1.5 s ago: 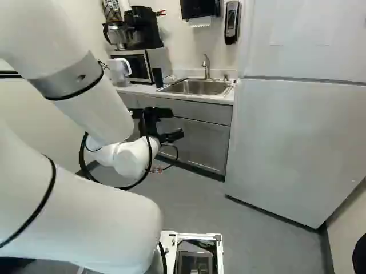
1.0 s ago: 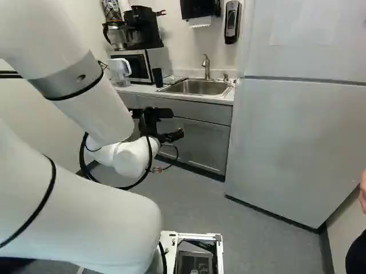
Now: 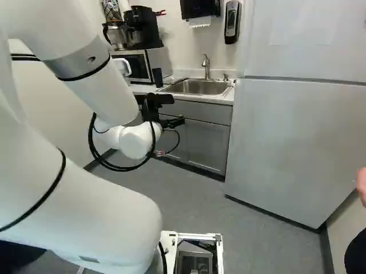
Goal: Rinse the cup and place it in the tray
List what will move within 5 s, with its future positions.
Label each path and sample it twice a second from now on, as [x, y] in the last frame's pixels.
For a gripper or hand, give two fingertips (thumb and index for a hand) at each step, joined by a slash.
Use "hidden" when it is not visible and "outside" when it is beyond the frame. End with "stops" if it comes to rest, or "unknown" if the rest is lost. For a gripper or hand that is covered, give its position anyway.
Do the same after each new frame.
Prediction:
black robot gripper: [152, 117]/[183, 118] [152, 109]/[183, 110] [152, 101]/[183, 102] [151, 93]/[183, 94] [151, 86]/[183, 87] [150, 81]/[182, 82] [149, 77]/[182, 78] [149, 72]/[182, 73] [148, 67]/[182, 68] [148, 62]/[182, 62] [147, 57]/[181, 56]
human hand: [359, 187]/[365, 205] [360, 187]/[365, 204] [361, 187]/[365, 202] [362, 187]/[365, 198] stops

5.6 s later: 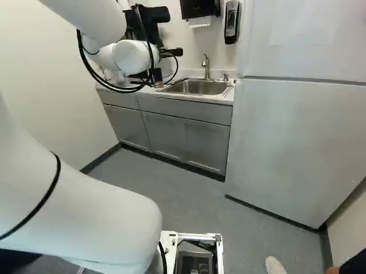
dark blue cup: [158, 78] [157, 78] [155, 80] [151, 82] [147, 84] [142, 87] [137, 90] [132, 93] [128, 96] stops
metal faucet handle: [206, 58] [208, 58] [206, 58] [205, 59] [204, 60] [202, 61] [201, 62] stops

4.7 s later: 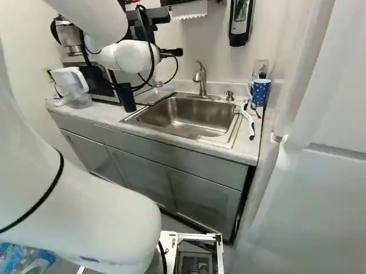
black robot gripper: [148, 53]/[182, 52] [152, 55]/[184, 54] [158, 56]/[189, 55] [164, 57]/[193, 57] [168, 59]/[196, 60] [165, 68]/[196, 65] [169, 63]/[198, 61] [173, 58]/[200, 57] [173, 56]/[200, 56] [174, 56]/[203, 56] [177, 56]/[207, 57]

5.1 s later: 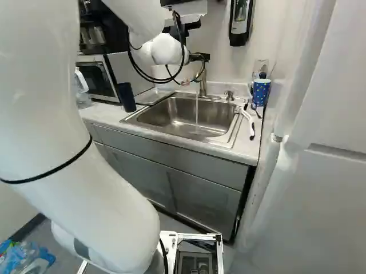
black robot gripper: [177, 56]/[208, 57] [178, 65]/[212, 67] [178, 84]/[210, 84] [174, 95]/[208, 97] [168, 102]/[204, 104] [160, 103]/[196, 104] [150, 103]/[186, 104] [141, 103]/[177, 103] [133, 104]/[168, 102] [124, 104]/[158, 102] [116, 105]/[149, 102]

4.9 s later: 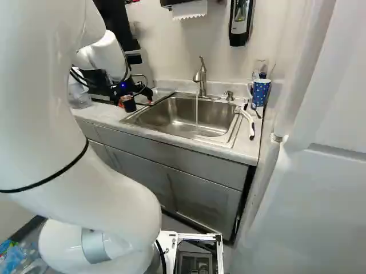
black robot gripper: [117, 105]/[150, 102] [113, 104]/[145, 101] [111, 102]/[141, 99] [112, 99]/[141, 96] [112, 94]/[141, 92] [114, 92]/[143, 90] [114, 91]/[144, 88] [116, 91]/[144, 88] [117, 95]/[145, 92] [117, 96]/[145, 94] [122, 96]/[140, 95]

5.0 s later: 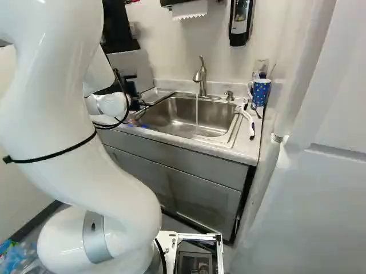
dark blue cup: [130, 96] [134, 91] [138, 86] [145, 85] [154, 86] [164, 90] [173, 95] [182, 101] [188, 102] [192, 102] [194, 103]
black robot gripper: [122, 96]/[140, 95] [125, 92]/[143, 90] [129, 87]/[147, 85] [137, 85]/[155, 84] [145, 86]/[164, 85] [155, 90]/[173, 90] [164, 95]/[182, 95] [174, 101]/[191, 101] [179, 102]/[196, 103] [183, 102]/[200, 103] [186, 102]/[202, 103]

